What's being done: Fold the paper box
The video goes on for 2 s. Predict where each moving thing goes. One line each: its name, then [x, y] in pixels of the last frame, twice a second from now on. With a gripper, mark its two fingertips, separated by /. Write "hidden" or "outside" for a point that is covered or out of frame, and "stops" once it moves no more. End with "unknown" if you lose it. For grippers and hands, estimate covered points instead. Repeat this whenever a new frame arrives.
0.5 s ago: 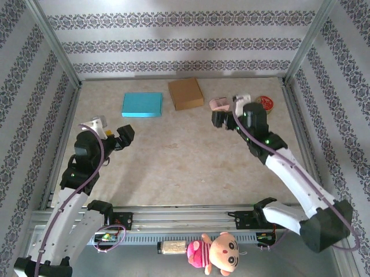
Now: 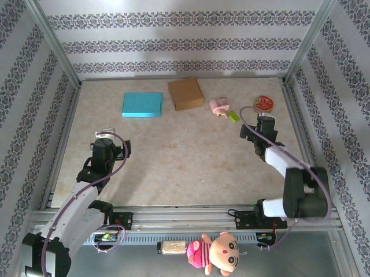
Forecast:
robot's left gripper: [103, 142]/[125, 141] [105, 143]/[127, 145] [108, 137]/[128, 138] [109, 130]/[128, 130] [108, 130]/[128, 130]
robot's right gripper: [247, 128]/[266, 133] [242, 126]/[261, 127] stops

